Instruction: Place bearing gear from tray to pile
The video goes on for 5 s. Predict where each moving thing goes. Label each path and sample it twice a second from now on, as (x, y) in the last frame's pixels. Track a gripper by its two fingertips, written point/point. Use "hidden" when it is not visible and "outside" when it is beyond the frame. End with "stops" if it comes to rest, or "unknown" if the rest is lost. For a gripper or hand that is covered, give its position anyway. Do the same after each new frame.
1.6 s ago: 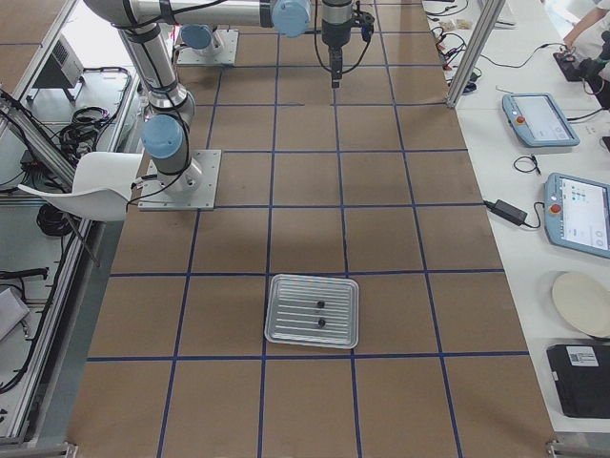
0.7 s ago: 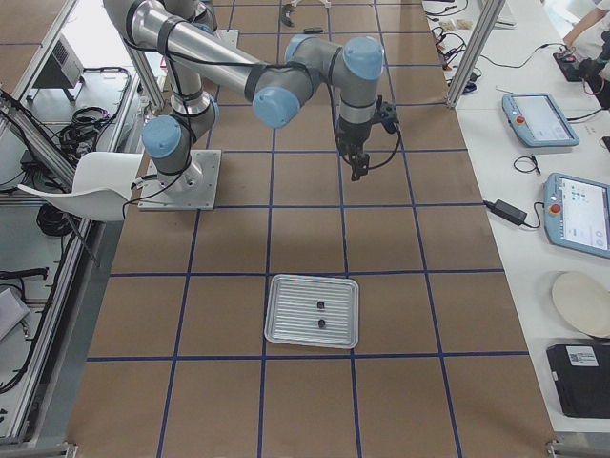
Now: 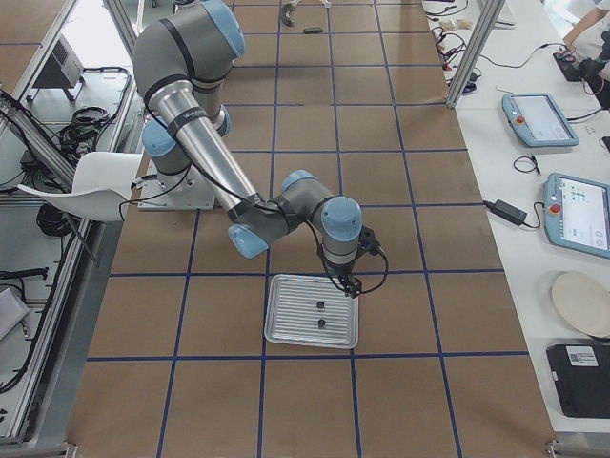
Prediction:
small black bearing gear: (321, 304) (321, 304) (322, 304) (326, 296) (331, 289) (350, 232) (357, 157) (348, 101) (327, 88) hidden hidden
robot's left gripper: outside outside outside/(309, 0) outside/(309, 0) outside outside outside outside/(310, 0) outside/(311, 2) outside/(314, 5) (319, 7)/(321, 20)
robot's right gripper: (330, 267)/(350, 291) (321, 289)/(340, 313) (319, 294)/(336, 316) (318, 303)/(325, 311) (321, 297)/(326, 304) (350, 228)/(354, 234) (364, 143)/(367, 148) (346, 95)/(347, 100) (327, 83)/(326, 87) (331, 76)/(329, 89) (350, 83)/(349, 101)

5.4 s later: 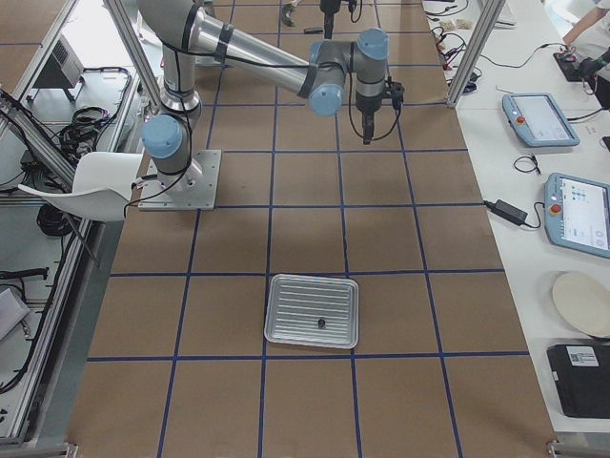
small black bearing gear: hidden hidden hidden (325, 93) (332, 75) (338, 57) (340, 32) (335, 17) (325, 16) (316, 15) (312, 17)
small black bearing gear: (321, 323) (321, 323) (321, 323) (321, 323) (321, 323) (321, 323) (321, 323) (322, 323) (322, 323) (323, 323) (337, 270)
robot's left gripper: (327, 32)/(327, 46) (330, 60)/(327, 74) (329, 78)/(326, 90) (327, 84)/(325, 95) (327, 88)/(326, 92) (335, 68)/(334, 72) (340, 23)/(340, 28) (328, 10)/(328, 14) (319, 9)/(319, 13) (312, 13)/(313, 16) (309, 16)/(309, 19)
robot's right gripper: (365, 124)/(367, 144) (357, 203)/(362, 228) (331, 270)/(335, 299) (317, 290)/(323, 319) (319, 300)/(325, 327) (318, 305)/(323, 329) (318, 311)/(322, 330) (319, 313)/(323, 331) (320, 317)/(322, 328) (322, 319)/(323, 327) (345, 288)/(348, 295)

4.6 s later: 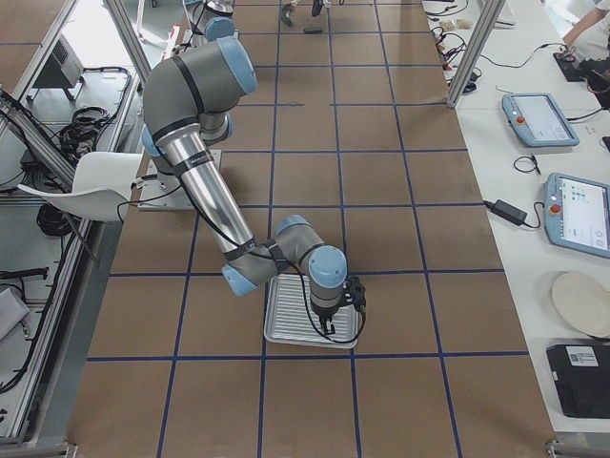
small black bearing gear: (323, 323) (340, 257) (357, 191) (361, 136) (335, 108) (323, 100) (318, 102) stops
robot's left gripper: (311, 14)/(312, 17) (308, 16)/(309, 20) (308, 15)/(309, 20) (314, 5)/(314, 15) outside/(330, 4) outside/(339, 10) (340, 14)/(341, 25) (338, 37)/(338, 50) (332, 70)/(330, 83) (320, 85)/(317, 98) (317, 91)/(314, 102)
robot's right gripper: (324, 319)/(325, 326) (352, 271)/(355, 278) (371, 188)/(373, 194) (362, 123)/(362, 127) (333, 98)/(333, 102) (316, 97)/(316, 101) (336, 96)/(338, 109) (366, 89)/(373, 105) (360, 54)/(362, 72) (351, 58)/(354, 75) (353, 55)/(355, 73)

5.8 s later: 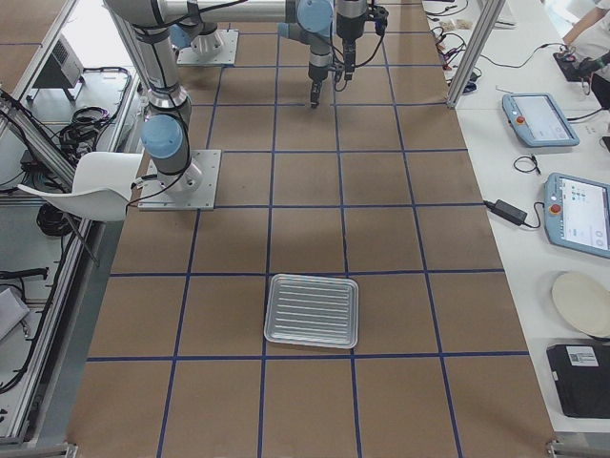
small black bearing gear: (314, 105) (321, 96) (327, 88) hidden hidden hidden hidden hidden hidden hidden hidden
robot's left gripper: (316, 97)/(314, 107) (319, 98)/(318, 102) (331, 75)/(331, 79) (336, 26)/(336, 29) (322, 4)/(322, 7) (310, 6)/(310, 8) (307, 10)/(307, 13) (308, 12)/(307, 14) (308, 9)/(308, 15) outside/(315, 4) outside

